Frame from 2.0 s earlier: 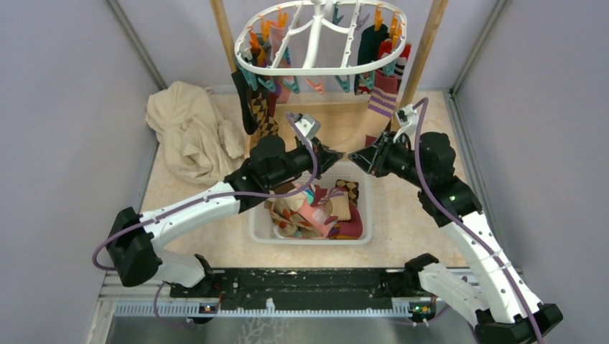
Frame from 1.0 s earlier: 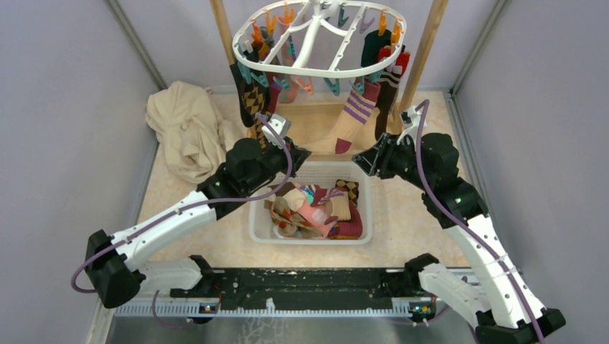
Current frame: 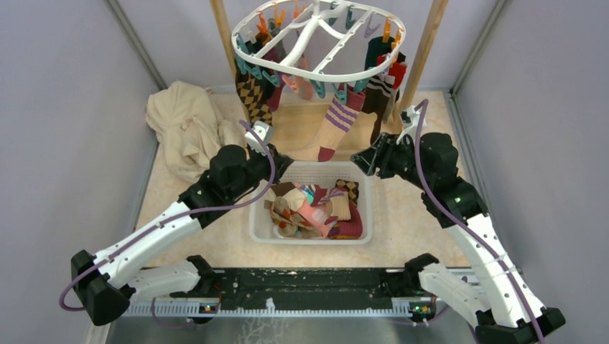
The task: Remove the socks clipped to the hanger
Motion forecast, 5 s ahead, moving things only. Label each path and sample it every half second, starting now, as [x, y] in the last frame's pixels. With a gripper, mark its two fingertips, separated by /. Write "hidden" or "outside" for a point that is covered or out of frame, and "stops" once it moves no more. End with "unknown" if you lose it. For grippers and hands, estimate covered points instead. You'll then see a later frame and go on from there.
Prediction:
robot's right gripper: [352, 156]/[364, 155] [346, 156]/[370, 154] [346, 156]/[370, 155] [347, 156]/[370, 154] [353, 134]/[376, 131] [353, 104]/[368, 101] [350, 89]/[367, 84] [343, 87]/[363, 80] [340, 85]/[360, 78] [335, 85]/[354, 78] [334, 80]/[350, 74]

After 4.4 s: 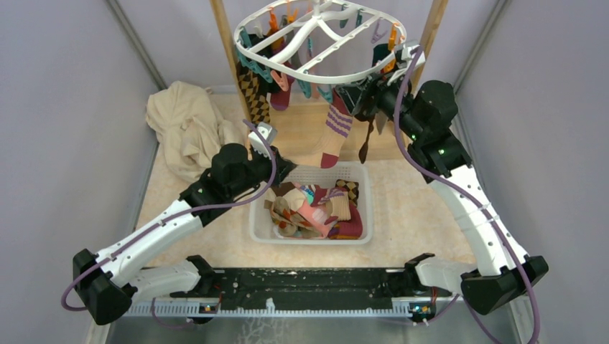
beige sock with purple stripes: [333, 135] [331, 133] [320, 161] [311, 190] [315, 193] [319, 195] [319, 197] [318, 198] stops
robot's left gripper: [294, 163]/[295, 163] [294, 163]/[295, 164] [295, 163]/[296, 164] [295, 164]/[296, 164] [299, 167]/[300, 168] [305, 174]/[310, 177] [301, 180]/[315, 187] [288, 173]/[304, 179] [262, 187]/[286, 190] [253, 195]/[278, 196] [249, 197]/[273, 199]
robot's right gripper: [336, 86]/[356, 78] [334, 81]/[351, 74] [340, 75]/[351, 71] [347, 72]/[352, 70] [342, 95]/[361, 89] [353, 125]/[373, 119] [348, 156]/[366, 152] [337, 179]/[348, 175] [328, 194]/[339, 190] [319, 208]/[331, 203] [324, 207]/[338, 204]

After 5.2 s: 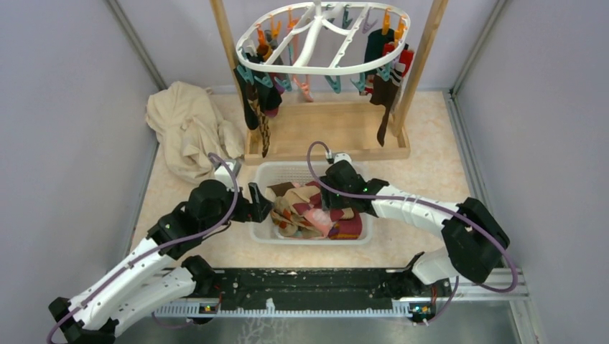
robot's left gripper: [249, 200]/[272, 203] [249, 202]/[272, 206] [254, 205]/[277, 211] [253, 204]/[276, 207] [250, 202]/[273, 201] [256, 201]/[277, 198] [255, 202]/[276, 198] [244, 125]/[268, 125] [214, 143]/[238, 142] [217, 138]/[241, 139] [225, 140]/[247, 143]
robot's right gripper: [322, 202]/[338, 199] [315, 195]/[337, 191] [324, 196]/[350, 193] [322, 201]/[347, 193] [317, 207]/[339, 194] [319, 211]/[340, 197] [332, 208]/[356, 193] [338, 172]/[365, 164] [395, 140]/[425, 146] [404, 170]/[432, 178] [403, 168]/[430, 175]

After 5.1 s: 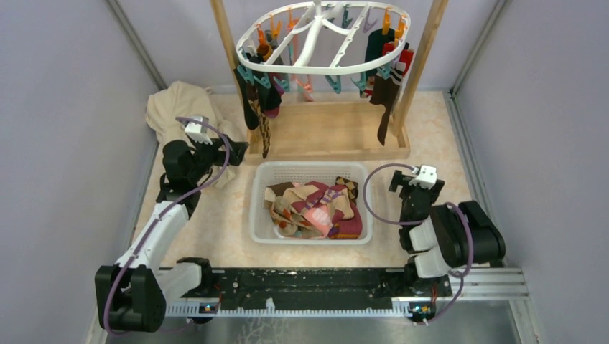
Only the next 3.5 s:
robot's left gripper: [225, 140]/[247, 143] [217, 145]/[241, 150] [212, 166]/[237, 169] [211, 150]/[237, 154] [213, 146]/[238, 150] [209, 169]/[233, 170] [208, 161]/[232, 161] [208, 161]/[233, 162]

